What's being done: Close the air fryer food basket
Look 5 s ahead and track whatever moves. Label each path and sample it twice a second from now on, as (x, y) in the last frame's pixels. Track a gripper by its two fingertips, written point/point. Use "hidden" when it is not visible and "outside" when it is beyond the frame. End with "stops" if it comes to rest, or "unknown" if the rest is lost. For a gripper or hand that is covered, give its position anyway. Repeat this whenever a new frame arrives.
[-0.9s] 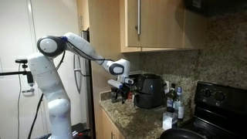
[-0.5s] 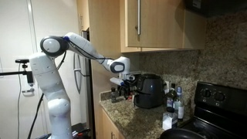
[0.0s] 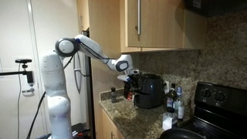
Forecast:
gripper: (136, 91)/(130, 89) (136, 99)/(130, 97) (136, 99)/(130, 97) (135, 98)/(129, 95) (136, 100)/(130, 97) (140, 98)/(134, 96) (141, 98)/(135, 96) (141, 97)/(135, 96) (140, 95)/(134, 95) (135, 93)/(129, 91) (138, 85)/(132, 83)

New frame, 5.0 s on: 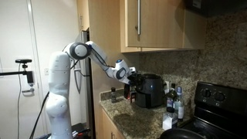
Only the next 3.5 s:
gripper: (138, 85)/(132, 83) (133, 91)/(128, 89) (134, 92)/(129, 90) (134, 94)/(129, 91) (135, 94)/(130, 91) (139, 95)/(134, 93) (142, 96)/(137, 94) (140, 97)/(134, 95)

